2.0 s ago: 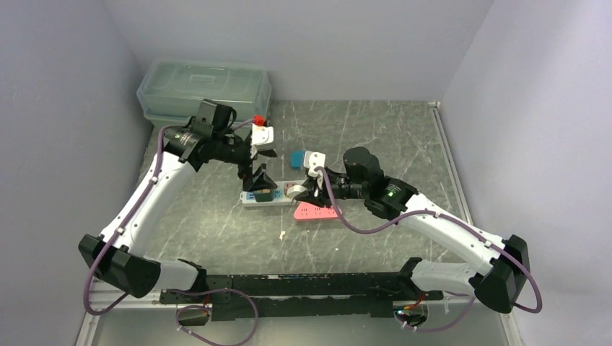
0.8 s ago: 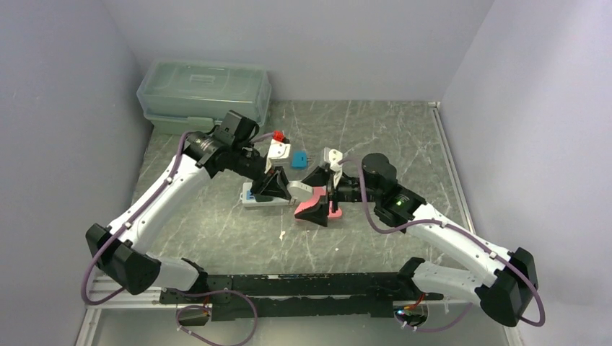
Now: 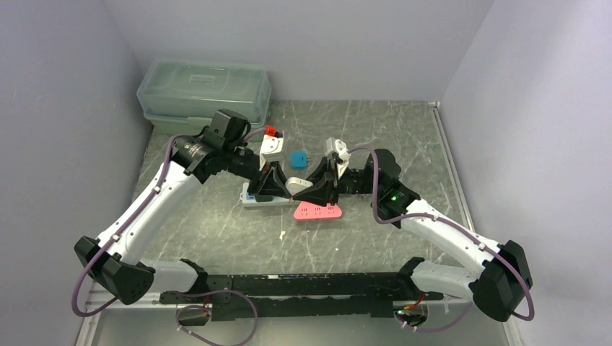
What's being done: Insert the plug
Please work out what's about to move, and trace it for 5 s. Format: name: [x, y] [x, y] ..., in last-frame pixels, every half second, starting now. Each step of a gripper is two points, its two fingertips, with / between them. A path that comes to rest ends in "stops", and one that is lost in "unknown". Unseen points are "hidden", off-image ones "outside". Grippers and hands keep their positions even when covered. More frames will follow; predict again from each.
white plug adapter: [298, 185] [305, 190] [316, 200] [315, 198] [314, 196] [313, 198] [312, 196] [312, 195] [311, 198] [310, 202] [309, 203]
robot's left gripper: [292, 192]/[291, 195] [293, 191]/[292, 194] [298, 183]/[295, 205] [307, 190]/[304, 213] [308, 199]/[307, 202] [308, 196]/[308, 200] [307, 196]/[307, 200] [306, 198]/[306, 202] [307, 195]/[306, 202] [294, 182]/[296, 205] [278, 178]/[282, 197]
robot's right gripper: [293, 196]/[293, 191] [295, 197]/[295, 191] [313, 207]/[314, 201] [307, 207]/[308, 202] [307, 206]/[308, 201] [302, 223]/[305, 195] [305, 213]/[306, 200] [305, 209]/[305, 202] [305, 206]/[306, 201] [307, 212]/[308, 207] [309, 212]/[310, 208]

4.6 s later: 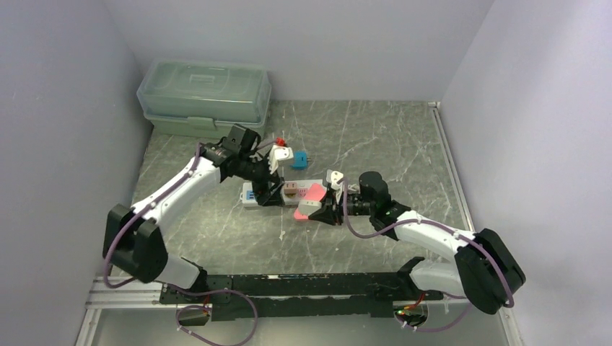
robot's left gripper: [281, 183]/[285, 204] [279, 175]/[282, 194] [292, 173]/[293, 190] [296, 177]/[298, 191] [297, 177]/[299, 192] [301, 181]/[302, 196] [302, 185]/[302, 199] [303, 186]/[303, 201] [305, 197]/[304, 204] [302, 202]/[301, 214] [304, 207]/[303, 212]

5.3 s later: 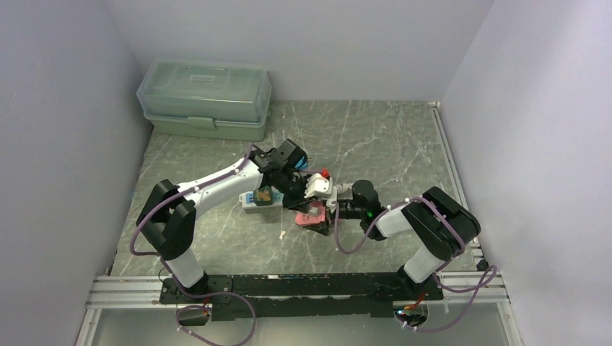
white plug adapter: [312, 207] [311, 205] [307, 203] [300, 200] [297, 199] [299, 196] [303, 190] [304, 184] [303, 179] [299, 180] [298, 182]
robot's left gripper: [308, 208]/[307, 213] [305, 213]/[304, 217] [303, 199]/[303, 204] [297, 199]/[295, 204] [295, 200]/[293, 205] [299, 182]/[293, 210] [286, 166]/[288, 188] [293, 174]/[292, 190] [295, 180]/[295, 180] [292, 186]/[292, 187] [289, 184]/[289, 185]
robot's right gripper: [303, 226]/[305, 199] [315, 220]/[323, 193] [311, 199]/[320, 171] [305, 187]/[312, 159] [298, 204]/[301, 188] [298, 201]/[299, 197] [301, 197]/[302, 193] [298, 191]/[300, 187] [293, 189]/[297, 178] [293, 191]/[294, 183] [293, 195]/[295, 184]

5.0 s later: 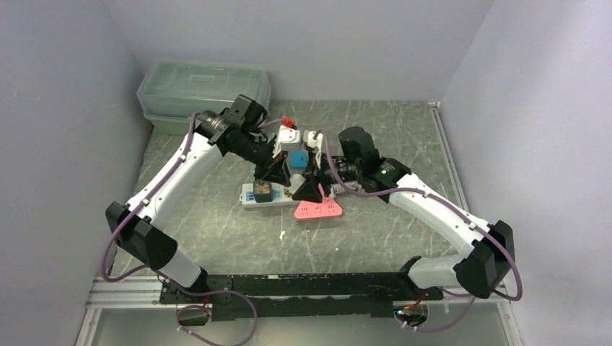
white plug adapter: [298, 182] [302, 182] [302, 181] [318, 173] hidden hidden hidden hidden hidden hidden hidden
white power strip: [287, 193] [287, 193] [287, 193] [287, 193] [287, 193] [287, 193] [284, 193] [281, 195] [277, 194] [274, 193] [273, 192]
pink triangular socket: [318, 205] [318, 205] [318, 205] [318, 205] [318, 205] [317, 204] [308, 208] [290, 216] [284, 219] stops
dark green cube adapter: [263, 191] [263, 191] [263, 191] [263, 191] [262, 191] [260, 191] [257, 187] [254, 181] [253, 177] stops
robot's left gripper: [291, 183]/[290, 183] [295, 181]/[295, 182] [296, 184]/[296, 185] [281, 169]/[285, 192] [263, 179]/[269, 200] [260, 184]/[266, 203] [253, 176]/[256, 196] [255, 170]/[259, 192] [243, 160]/[253, 182] [256, 188]/[255, 221] [279, 206]/[271, 230]
robot's right gripper: [292, 197]/[295, 185] [298, 191]/[301, 179] [296, 193]/[296, 190] [308, 188]/[310, 184] [335, 168]/[339, 166] [346, 174]/[350, 172] [339, 189]/[343, 187] [332, 210]/[336, 208] [308, 211]/[311, 208] [303, 213]/[306, 210] [298, 220]/[301, 217]

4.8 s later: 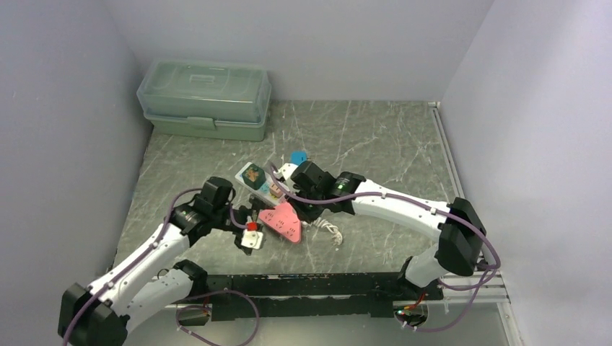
robot's left gripper: [274, 209]/[265, 238] [272, 217]/[268, 230] [271, 223]/[269, 228] [271, 225]/[269, 229] stops
robot's right gripper: [300, 217]/[303, 214] [295, 223]/[298, 220] [294, 224]/[296, 220] [294, 232]/[296, 228] stops

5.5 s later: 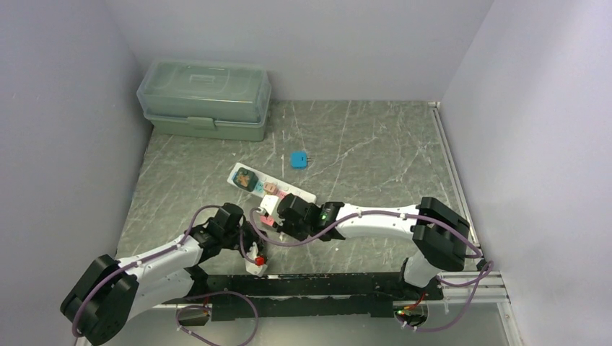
robot's left gripper: [265, 234]/[265, 234] [268, 225]/[267, 225] [266, 220]/[265, 221] [267, 203]/[267, 207] [269, 202]/[269, 208] [256, 178]/[259, 192] [268, 158]/[268, 186] [278, 172]/[272, 190] [278, 178]/[276, 184] stops
robot's right gripper: [291, 231]/[293, 227] [291, 231]/[293, 227] [291, 230]/[293, 226] [291, 229]/[293, 226] [292, 227]/[295, 223] [294, 223]/[296, 220] [295, 222]/[297, 218] [295, 222]/[297, 219] [296, 220]/[298, 217] [300, 218]/[302, 215] [298, 214]/[300, 211]

